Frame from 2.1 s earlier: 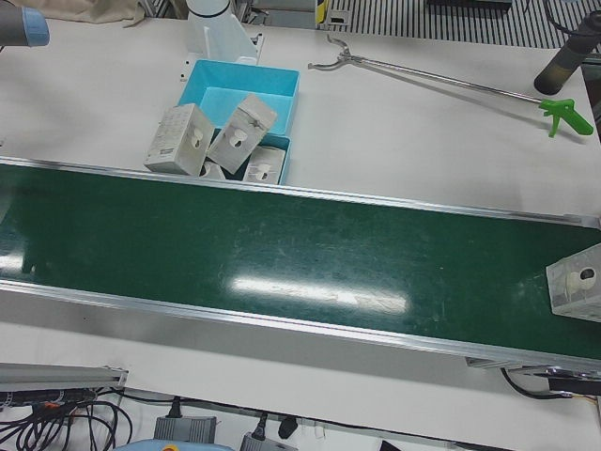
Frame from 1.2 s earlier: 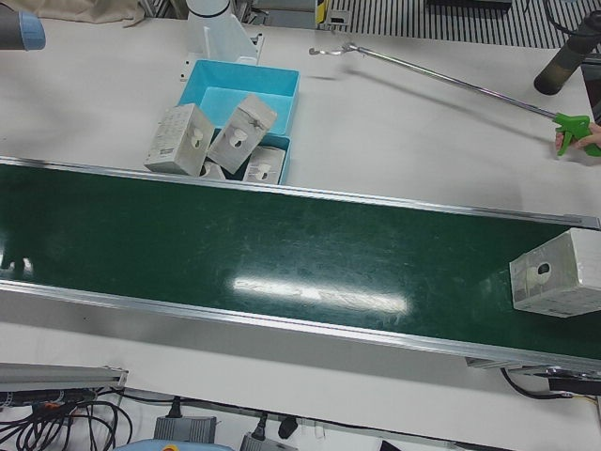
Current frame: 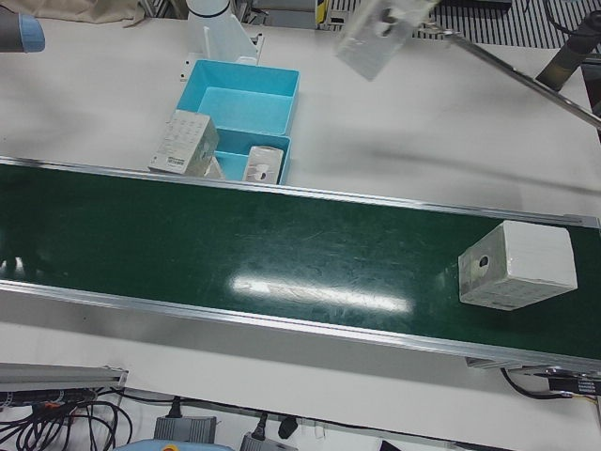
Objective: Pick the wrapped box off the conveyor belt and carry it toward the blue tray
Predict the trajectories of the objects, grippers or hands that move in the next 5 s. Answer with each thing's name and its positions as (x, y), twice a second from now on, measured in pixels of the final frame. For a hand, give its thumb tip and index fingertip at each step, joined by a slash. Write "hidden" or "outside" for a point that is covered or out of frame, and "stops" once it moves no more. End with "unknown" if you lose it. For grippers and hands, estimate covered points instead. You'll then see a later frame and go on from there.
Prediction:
large white wrapped box: (516, 265) (493, 262) (469, 260) (445, 257) (421, 253) (399, 251) (375, 248) (350, 245) (326, 242) (301, 239) (277, 237)
white wrapped printed box: (381, 27) (413, 74) (444, 121) (457, 140) stops
white wrapped printed box: (184, 146) (184, 146) (184, 146) (184, 146) (184, 146) (184, 146) (187, 146) (192, 147) (196, 148) (342, 161) (450, 177)
metal reacher tool with green handle: (535, 86) (452, 96) (368, 106) (348, 105) (372, 94) (338, 97) (341, 111) (360, 128) (379, 144) (486, 128) (530, 119)
human hand on the right: outside outside (502, 141)/(478, 144) (515, 130)/(490, 134) (538, 111)/(510, 117) (501, 111)/(473, 116) (499, 125)/(477, 129) (512, 140)/(498, 145) (525, 156)/(519, 162) outside outside

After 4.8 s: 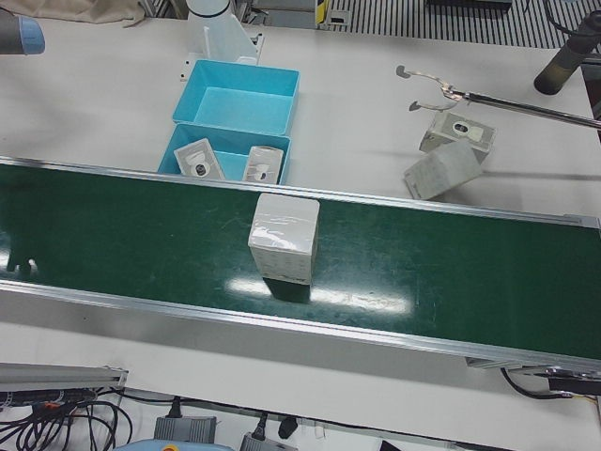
large white wrapped box: (285, 238) (262, 235) (239, 233) (218, 230) (196, 228) (175, 225) (154, 223) (132, 220) (111, 217) (90, 215) (69, 212)
white wrapped printed box: (442, 170) (466, 190) (485, 207) stops
white wrapped printed box: (201, 166) (201, 166) (201, 166) (200, 167) (199, 168) (199, 168) (200, 169) (201, 170) (230, 154) (283, 126) (336, 98)
metal reacher tool with green handle: (559, 116) (476, 124) (407, 132) (399, 139) (390, 146) (386, 145) (390, 131) (393, 117) (422, 110) (472, 109) (522, 107)
human hand on the right: outside outside (558, 131)/(544, 142) (543, 142)/(528, 150) (528, 153)/(512, 158) (522, 155)/(504, 159) (530, 143)/(510, 147) (539, 130)/(515, 136) outside outside outside

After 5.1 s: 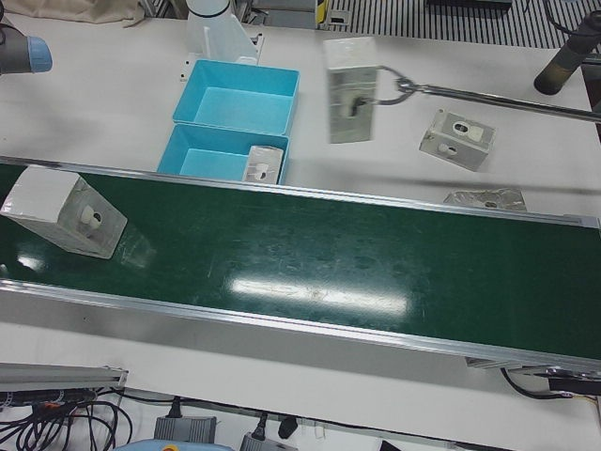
large white wrapped box: (64, 211) (47, 210) (31, 208) (18, 207) (12, 209) (6, 211) (3, 202) (11, 149) (48, 102) (104, 80) (160, 58)
white wrapped printed box: (485, 207) (489, 207) (493, 208) (497, 204) (502, 192) (506, 180) (542, 159) (560, 133) (552, 123) stops
white wrapped printed box: (350, 90) (379, 117) (408, 144) (426, 161) stops
metal reacher tool with green handle: (535, 107) (505, 99) (475, 91) (456, 86) stops
left five-fingered robot hand: outside outside outside outside outside outside outside (0, 108)/(13, 158) (27, 94)/(46, 143) (75, 68)/(106, 115) (124, 42)/(165, 88)
human hand on the right: outside outside outside (573, 150)/(561, 132) (560, 155)/(549, 155) (547, 160)/(536, 178) (538, 161)/(517, 181) (525, 171)/(510, 184) (527, 168)/(526, 168) (547, 148)/(551, 128) (567, 127)/(576, 88)

